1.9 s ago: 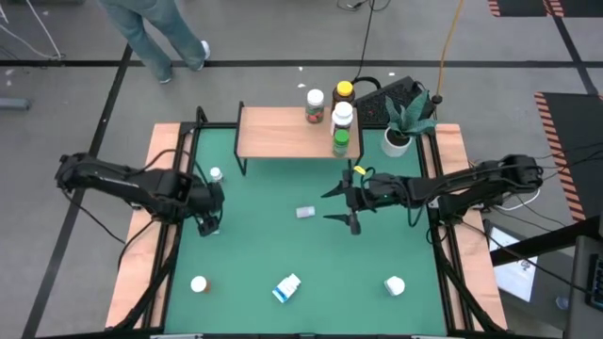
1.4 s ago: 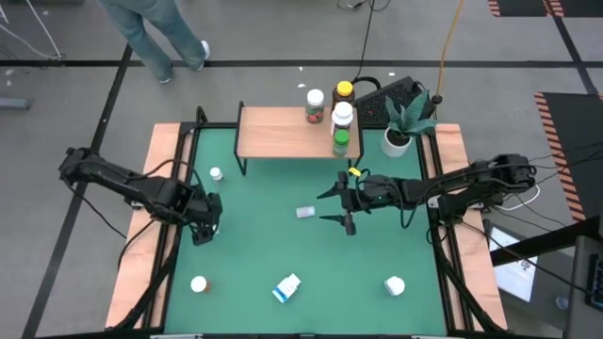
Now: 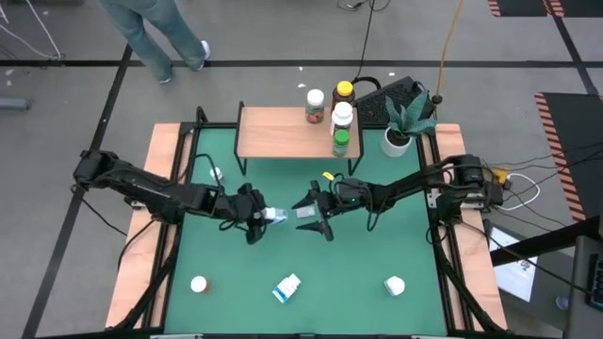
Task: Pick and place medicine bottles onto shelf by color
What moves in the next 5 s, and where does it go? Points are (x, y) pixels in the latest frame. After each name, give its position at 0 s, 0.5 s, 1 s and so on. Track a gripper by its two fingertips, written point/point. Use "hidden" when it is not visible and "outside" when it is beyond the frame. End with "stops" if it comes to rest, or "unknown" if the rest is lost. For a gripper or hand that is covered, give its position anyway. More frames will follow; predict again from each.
white bottle with blue label: (274, 216) (286, 211) (287, 211) (289, 206) (301, 203) (304, 200) (302, 192) (301, 187) stops
robot's left gripper: (271, 209)/(273, 220) (284, 207)/(286, 218) (286, 207)/(287, 219) (289, 201)/(291, 223) (303, 193)/(304, 215) (308, 194)/(308, 208) (303, 186)/(305, 197) (301, 180)/(302, 190) stops
robot's right gripper: (295, 227)/(291, 208) (294, 225)/(291, 205) (292, 217)/(291, 206) (294, 213)/(293, 202) (308, 210)/(306, 199) (308, 210)/(306, 198) (307, 198)/(307, 186) (313, 184)/(314, 168) (298, 189)/(298, 169) (298, 188)/(298, 169) (296, 191)/(296, 175)

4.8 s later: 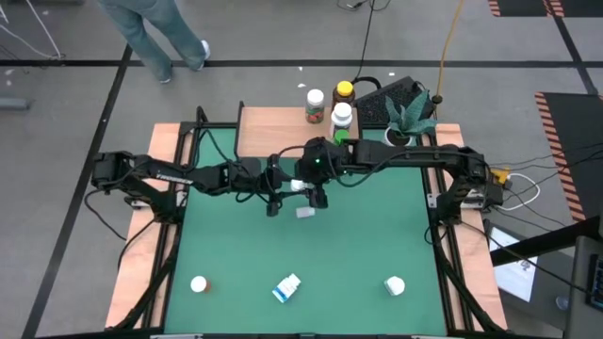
white bottle with blue label: (300, 185) (300, 184) (300, 171) (308, 131) (310, 127) stops
robot's left gripper: (299, 182)/(299, 192) (299, 182)/(299, 192) (298, 172)/(300, 189) (294, 167)/(298, 188) stops
robot's right gripper: (297, 191)/(296, 175) (297, 190)/(296, 177) (298, 176)/(297, 164) (308, 134)/(310, 122) (307, 134)/(307, 122) (308, 136)/(308, 124) (308, 136)/(308, 123) (306, 132)/(307, 118) (300, 145)/(300, 130) (303, 156)/(305, 148) (308, 140)/(309, 138)

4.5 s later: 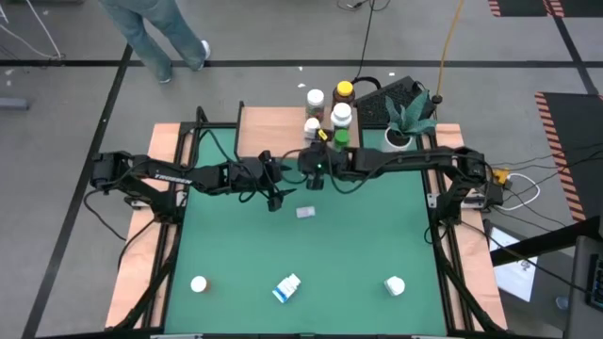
white bottle with blue label: (395, 285) (395, 285) (395, 285) (395, 285) (395, 285) (395, 285) hidden hidden hidden hidden (345, 257)
robot's left gripper: (291, 169)/(296, 189) (292, 169)/(296, 189) (292, 169)/(296, 189) (287, 165)/(293, 184) (283, 173)/(284, 197) (284, 158)/(286, 185) (280, 143)/(283, 170) (280, 147)/(281, 174) (281, 148)/(282, 175) (283, 150)/(282, 176) (296, 187)/(286, 210)
robot's right gripper: (303, 156)/(305, 148) (308, 140)/(309, 138) (311, 134)/(312, 134) (312, 141)/(312, 141) (341, 202)/(341, 196) (377, 238)/(385, 230) (392, 291)/(402, 284) (395, 290)/(412, 279) (394, 294)/(409, 285) (383, 281)/(391, 275) (344, 256)/(347, 247)

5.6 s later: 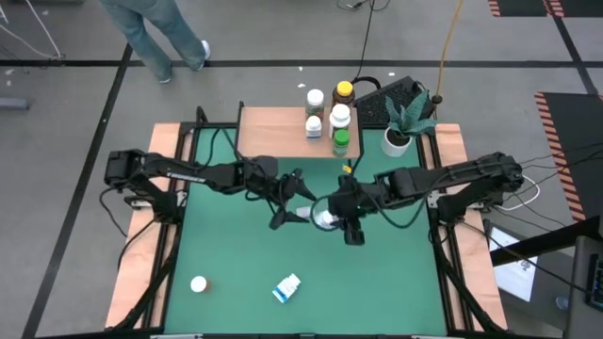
white bottle with blue label: (326, 220) (319, 210) (313, 200) (313, 190) (316, 188) (316, 185) (317, 181) (317, 167) (317, 140) stops
robot's left gripper: (317, 202)/(309, 222) (317, 194)/(313, 214) (313, 197)/(311, 208) (321, 188)/(319, 200) (325, 186)/(325, 198) (323, 179)/(323, 191) (323, 179)/(323, 190) (322, 175)/(323, 189) (304, 156)/(315, 176) stops
robot's right gripper: (331, 224)/(330, 212) (316, 211)/(313, 199) (315, 208)/(312, 194) (331, 176)/(333, 152) (320, 185)/(320, 163) (318, 189)/(317, 168) (317, 191)/(316, 171) (316, 185)/(316, 173) (315, 146)/(316, 134) (311, 147)/(312, 136) (311, 147)/(312, 136)

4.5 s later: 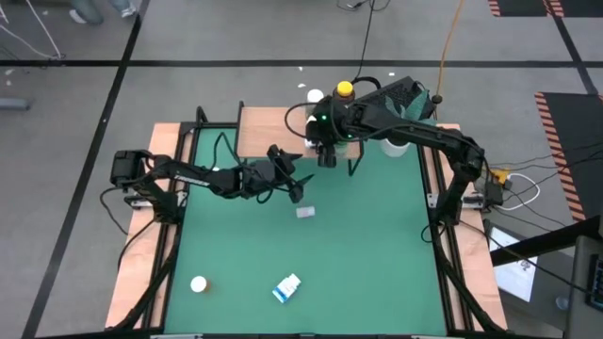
robot's left gripper: (303, 155)/(313, 174) (302, 156)/(313, 175) (302, 156)/(313, 175) (301, 157)/(312, 176) (289, 157)/(299, 177) (289, 180)/(296, 201) (288, 204)/(292, 224) (288, 211)/(294, 231) (281, 228)/(284, 250) (282, 223)/(285, 244) (278, 232)/(279, 254)
robot's right gripper: (311, 147)/(312, 136) (311, 147)/(312, 136) (310, 147)/(311, 134) (313, 144)/(314, 127) (321, 163)/(321, 144) (331, 202)/(329, 184) (338, 206)/(339, 189) (331, 226)/(327, 209) (309, 238)/(304, 222) (305, 248)/(297, 233) (297, 280)/(289, 265)

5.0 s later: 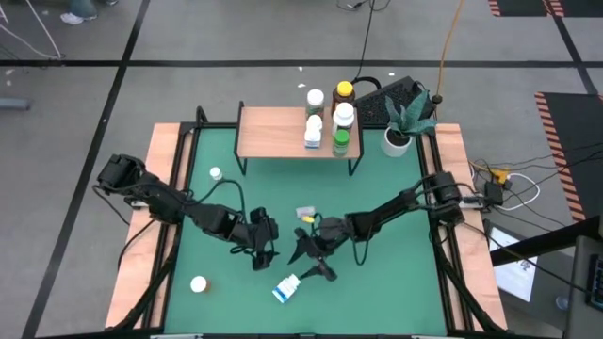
white bottle with blue label: (286, 288) (285, 289) (284, 289) (284, 282) (285, 272) (286, 269) (288, 262) (294, 242) (299, 229) stops
robot's left gripper: (278, 232)/(279, 254) (277, 240)/(279, 263) (274, 247)/(276, 269) (273, 251)/(275, 274) (290, 258)/(291, 280) (291, 267)/(290, 282) (293, 265)/(292, 276) (299, 237)/(300, 248) (305, 223)/(307, 234) (305, 226)/(307, 237) (308, 229)/(309, 240)
robot's right gripper: (297, 280)/(289, 265) (295, 291)/(288, 276) (296, 292)/(289, 280) (296, 283)/(291, 272) (296, 272)/(291, 262) (297, 271)/(292, 262) (295, 269)/(292, 254) (318, 234)/(318, 218) (315, 243)/(314, 227) (302, 244)/(302, 228) (302, 245)/(301, 230)

